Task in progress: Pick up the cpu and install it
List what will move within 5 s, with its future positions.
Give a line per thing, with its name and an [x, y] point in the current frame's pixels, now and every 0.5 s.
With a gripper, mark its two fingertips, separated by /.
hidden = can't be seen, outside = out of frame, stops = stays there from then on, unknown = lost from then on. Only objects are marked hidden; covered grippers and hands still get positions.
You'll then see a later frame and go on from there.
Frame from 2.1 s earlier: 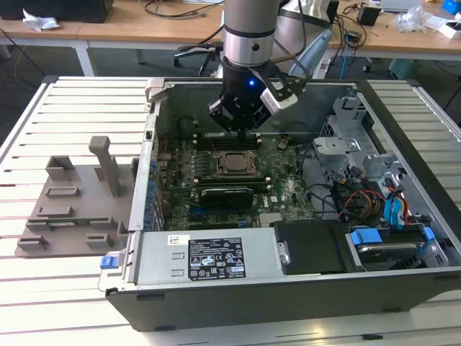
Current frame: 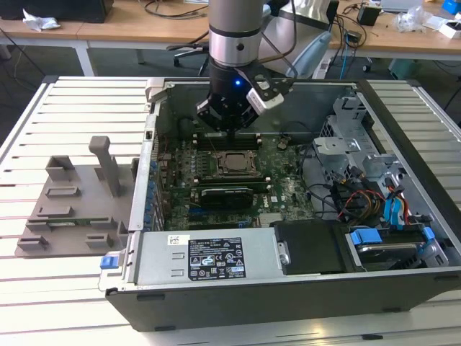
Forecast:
gripper: [229, 144]/[229, 144] [225, 144]/[225, 144] [222, 144]/[222, 145] [220, 145]/[219, 145] [218, 145]/[217, 145] [215, 145]/[215, 145] [213, 145]/[212, 145] [211, 145]/[210, 145] [208, 145]/[208, 145] stops

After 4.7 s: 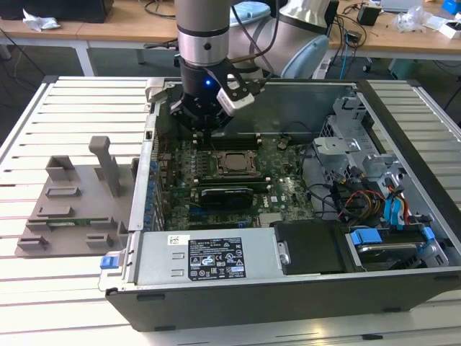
gripper: [206, 145]/[206, 145] [204, 145]/[203, 145] [201, 144]/[201, 144] [201, 141]/[201, 141] [200, 138]/[200, 138] [199, 137]/[198, 137] [201, 137]/[201, 137] [203, 137]/[203, 137] [205, 137]/[205, 137] [208, 137]/[207, 137] [211, 137]/[211, 137]

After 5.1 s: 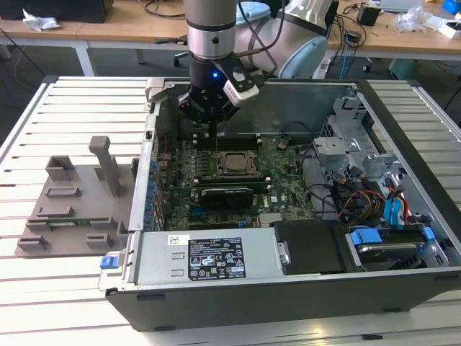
thin metal CPU socket lever: [217, 139] [226, 142] [232, 144] stops

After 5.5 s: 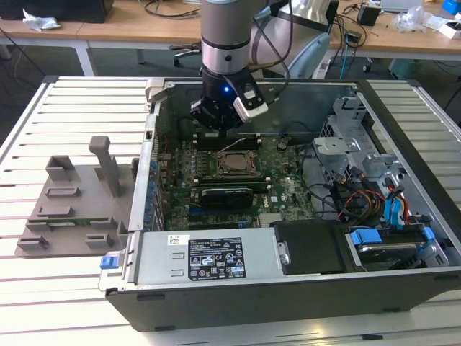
gripper: [222, 141]/[221, 141] [224, 143]/[224, 143] [225, 145]/[225, 145] [225, 143]/[225, 143] [227, 144]/[227, 144] [231, 145]/[230, 145] [233, 147]/[233, 147] [236, 148]/[235, 148] [238, 149]/[238, 149] stops

